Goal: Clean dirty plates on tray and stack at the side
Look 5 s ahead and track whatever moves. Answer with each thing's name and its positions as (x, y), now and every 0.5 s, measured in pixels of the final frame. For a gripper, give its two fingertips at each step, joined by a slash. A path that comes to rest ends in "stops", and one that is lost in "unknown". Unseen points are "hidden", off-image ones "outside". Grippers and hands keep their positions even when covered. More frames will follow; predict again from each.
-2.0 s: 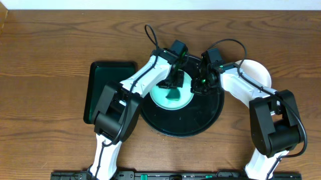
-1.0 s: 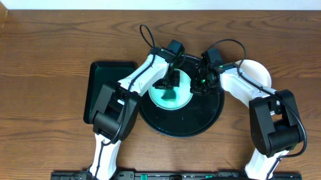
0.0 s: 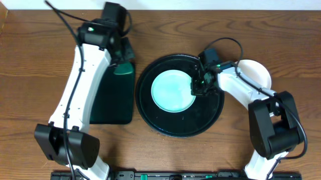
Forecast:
mint green plate: (173, 91) (184, 79) (194, 66) (204, 68) (213, 72) (222, 74) (232, 75) (241, 76) stops
green sponge: (123, 66) (121, 67) (119, 68) (118, 69) (118, 69) (116, 70) (114, 72) (111, 74) (110, 87) (111, 96) (111, 95)
robot's left gripper: (120, 55)/(121, 55) (112, 59)/(114, 58) (115, 58)/(116, 58) (115, 58)/(116, 58) (115, 58)/(116, 58) (115, 58)/(116, 58) (115, 58)/(116, 57) (111, 63)/(112, 63) (109, 87)/(111, 87) (96, 89)/(114, 86) (89, 79)/(109, 76)
robot's right gripper: (196, 93)/(196, 93) (208, 74)/(208, 74) (209, 65)/(209, 65) (204, 70)/(204, 70) (226, 72)/(226, 72) (283, 84)/(283, 84) (263, 84)/(266, 86) (257, 70)/(272, 77) (237, 72)/(254, 75) (233, 77)/(258, 79) (244, 70)/(275, 69)

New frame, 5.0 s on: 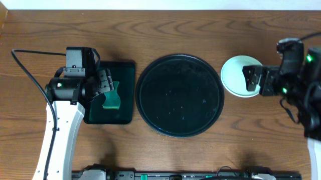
robot's left gripper: (89, 79)/(109, 76) (89, 79)/(109, 76) (89, 79)/(109, 76) (89, 79)/(109, 76) (89, 79)/(109, 76) (89, 79)/(109, 76) (85, 83)/(106, 81) (89, 100)/(109, 98) (90, 103)/(110, 101) stops
robot's right gripper: (244, 70)/(275, 69) (253, 76)/(288, 74) (238, 91)/(268, 86) (227, 106)/(254, 100) stops

